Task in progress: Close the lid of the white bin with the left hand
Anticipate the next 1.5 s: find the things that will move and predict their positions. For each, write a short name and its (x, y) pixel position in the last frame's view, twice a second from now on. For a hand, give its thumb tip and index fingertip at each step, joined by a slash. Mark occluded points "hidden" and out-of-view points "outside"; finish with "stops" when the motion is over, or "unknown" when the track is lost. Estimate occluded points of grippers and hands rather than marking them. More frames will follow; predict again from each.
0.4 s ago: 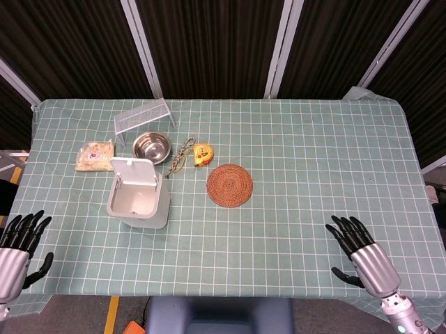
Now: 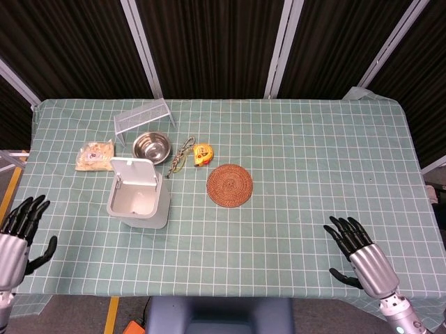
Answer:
white bin lid: (135, 171) (135, 171) (135, 173) (135, 190)
left hand: (55, 237)/(49, 202) (100, 175)/(105, 145) (130, 177)/(137, 160) (116, 205)/(130, 197)

